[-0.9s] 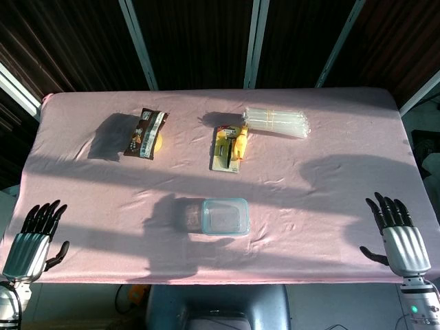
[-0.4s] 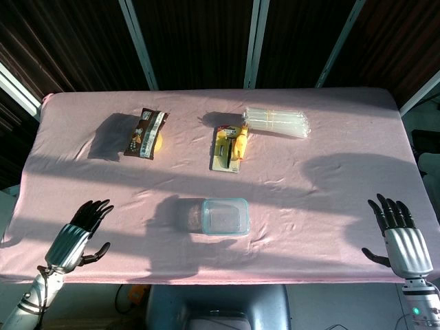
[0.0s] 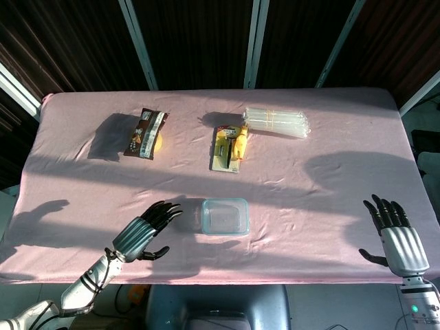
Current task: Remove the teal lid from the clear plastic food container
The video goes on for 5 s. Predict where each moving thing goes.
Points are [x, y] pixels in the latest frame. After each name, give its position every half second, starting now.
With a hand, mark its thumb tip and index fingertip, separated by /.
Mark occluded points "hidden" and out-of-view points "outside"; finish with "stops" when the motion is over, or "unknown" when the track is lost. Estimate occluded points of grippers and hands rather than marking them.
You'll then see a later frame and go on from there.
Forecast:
teal plastic lid: [225, 217] [225, 217] [225, 217] [226, 217] [231, 220] [240, 227] [245, 230] [244, 228] stops
clear plastic food container: [225, 217] [225, 217] [225, 217] [226, 218] [231, 221] [239, 227] stops
left robot hand: [168, 247]/[182, 211] [208, 241]/[223, 206] [215, 238]/[231, 204] [215, 236]/[230, 202] [219, 239]/[235, 203] [227, 245]/[244, 210] [232, 247]/[249, 213] [231, 245]/[249, 212] stops
right robot hand: [359, 250]/[364, 201] [360, 252]/[364, 203] [361, 252]/[366, 203] [361, 253]/[365, 204] [352, 252]/[353, 204] [321, 244]/[315, 209] [289, 246]/[278, 221] [267, 254]/[256, 235] [263, 250]/[258, 238] stops

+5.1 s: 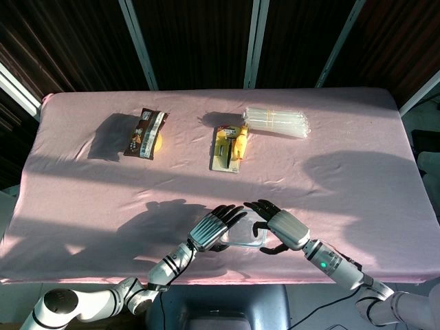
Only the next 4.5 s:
teal plastic lid: [243, 227] [242, 227] [245, 227] [248, 228] [247, 229] [251, 225] [265, 207] [287, 199] [298, 214] [298, 225]
clear plastic food container: [242, 228] [241, 228] [244, 229] [248, 231] [248, 235] [253, 243] [258, 248] stops
left robot hand: [229, 245]/[247, 212] [228, 245]/[245, 214] [225, 247]/[244, 217] [225, 247]/[245, 220] [224, 245]/[244, 219] [223, 246]/[243, 220] [214, 239]/[234, 214] [196, 234]/[213, 208] [173, 236]/[186, 208] [145, 247]/[152, 216]
right robot hand: [260, 249]/[256, 237] [260, 245]/[256, 232] [262, 239]/[258, 227] [260, 232]/[257, 224] [258, 229]/[256, 226] [263, 223]/[260, 219] [273, 207]/[272, 204] [294, 201]/[292, 198] [311, 226]/[296, 208] [329, 250]/[307, 213]

